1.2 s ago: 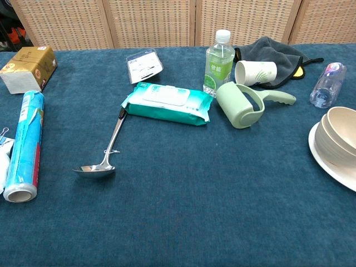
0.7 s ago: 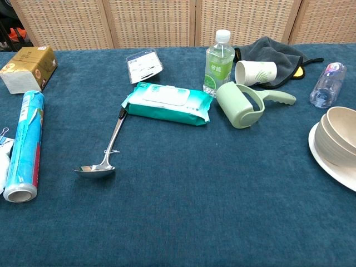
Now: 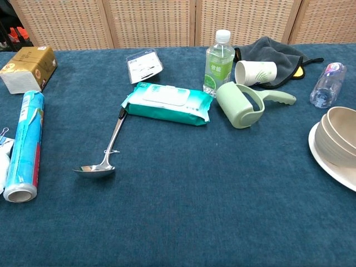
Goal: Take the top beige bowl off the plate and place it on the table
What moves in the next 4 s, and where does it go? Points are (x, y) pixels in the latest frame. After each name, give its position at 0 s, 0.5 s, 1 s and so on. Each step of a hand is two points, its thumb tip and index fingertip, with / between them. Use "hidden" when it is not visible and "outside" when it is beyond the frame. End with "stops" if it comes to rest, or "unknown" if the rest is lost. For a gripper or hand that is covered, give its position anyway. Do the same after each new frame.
beige bowl: (354, 135) (354, 135) (355, 128) (353, 119) (341, 106) (280, 122) (240, 152) (240, 156) (240, 156)
silver and black robot hand: outside outside outside outside outside (302, 146)/(304, 137) (265, 180)/(249, 151) (273, 191)/(234, 131) outside

